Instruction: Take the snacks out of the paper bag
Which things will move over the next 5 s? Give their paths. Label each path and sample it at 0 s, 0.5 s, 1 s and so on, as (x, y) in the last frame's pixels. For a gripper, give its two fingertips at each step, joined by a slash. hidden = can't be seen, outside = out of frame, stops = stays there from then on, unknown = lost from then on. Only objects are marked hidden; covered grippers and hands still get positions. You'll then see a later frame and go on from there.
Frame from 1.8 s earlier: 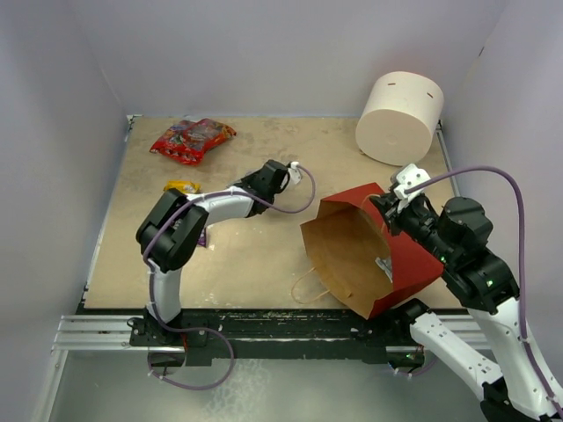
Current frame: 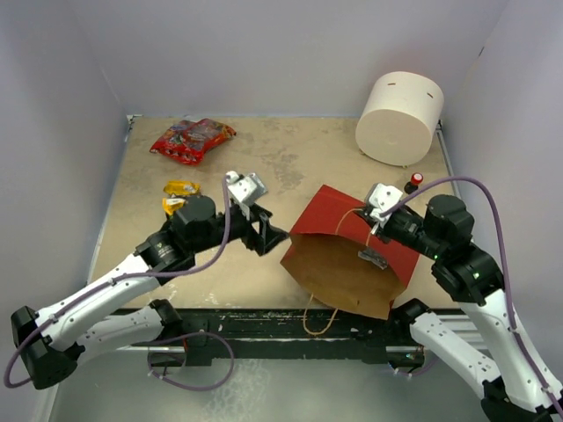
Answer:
red paper bag: (351, 252) (351, 252) (351, 251) (344, 249) (336, 247) (332, 246) (341, 250) (342, 257) stops
crumpled silver snack packet: (373, 258) (373, 256) (372, 253) (362, 247) (353, 241) (345, 236) hidden hidden hidden hidden hidden
robot's left gripper: (273, 214)/(289, 233) (323, 267)/(325, 292) (353, 261)/(351, 273) (367, 264)/(365, 273) (361, 249)/(361, 256) (352, 243)/(352, 253) (349, 238)/(350, 250) (349, 242)/(350, 259) (355, 251)/(355, 271) (361, 252)/(362, 270) (352, 249)/(352, 249)
robot's right gripper: (354, 208)/(354, 208) (351, 205)/(351, 205) (348, 208)/(348, 208) (345, 210)/(345, 210) (341, 211)/(341, 211) (341, 210)/(341, 210) (340, 212)/(340, 212) stops

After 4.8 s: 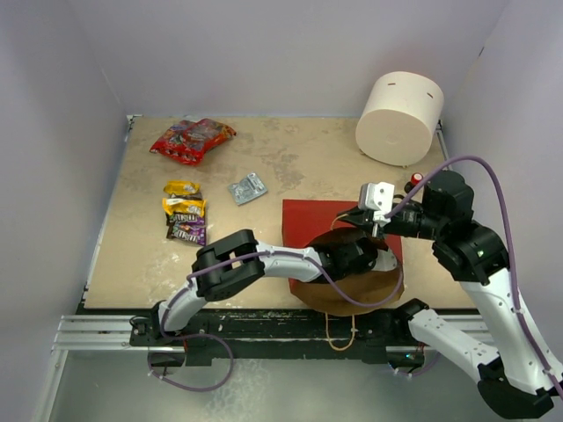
red paper bag: (342, 256) (339, 255) (346, 261) (345, 257) (354, 226) (360, 215) (361, 215) (359, 217) (361, 218) (366, 219) (370, 220)
crumpled silver snack packet: hidden hidden hidden (343, 227) (305, 180) (275, 165) (261, 159) (252, 154) (246, 155) (248, 163) (249, 171)
robot's left gripper: (355, 250)/(355, 251) (350, 258)/(350, 258) (355, 273)/(355, 273) (339, 241)/(339, 241) (302, 190)/(302, 190) (274, 178)/(274, 178) (258, 177)/(258, 177) (250, 166)/(250, 166) (240, 156)/(240, 156) (250, 160)/(250, 160) (253, 166)/(253, 166)
robot's right gripper: (337, 215)/(337, 215) (345, 204)/(345, 204) (344, 193)/(344, 193) (345, 183)/(345, 183) (370, 162)/(370, 162) (371, 153)/(371, 153) (377, 147)/(377, 147) (405, 185)/(405, 185) (412, 192)/(416, 193) (407, 192)/(440, 200) (402, 181)/(439, 187)

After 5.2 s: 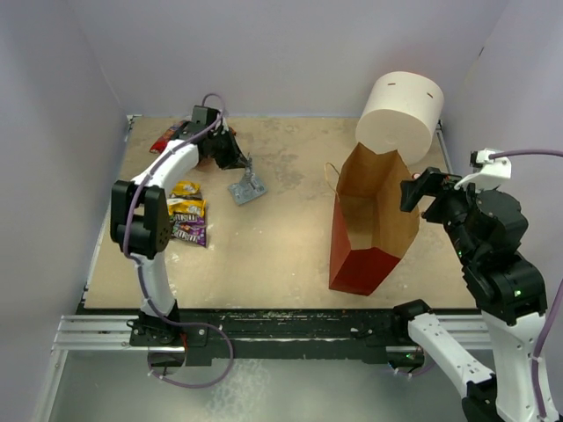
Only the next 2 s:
crumpled silver snack packet: (250, 173) (248, 179) (239, 189) stops
robot's left gripper: (250, 165)/(250, 165) (257, 175)/(257, 175) (245, 181)/(253, 185) (229, 163)/(249, 166) (183, 137)/(217, 146)
robot's right gripper: (404, 180)/(443, 186) (413, 181)/(454, 186) (413, 185)/(454, 191) (410, 182)/(451, 188) (425, 161)/(469, 166)

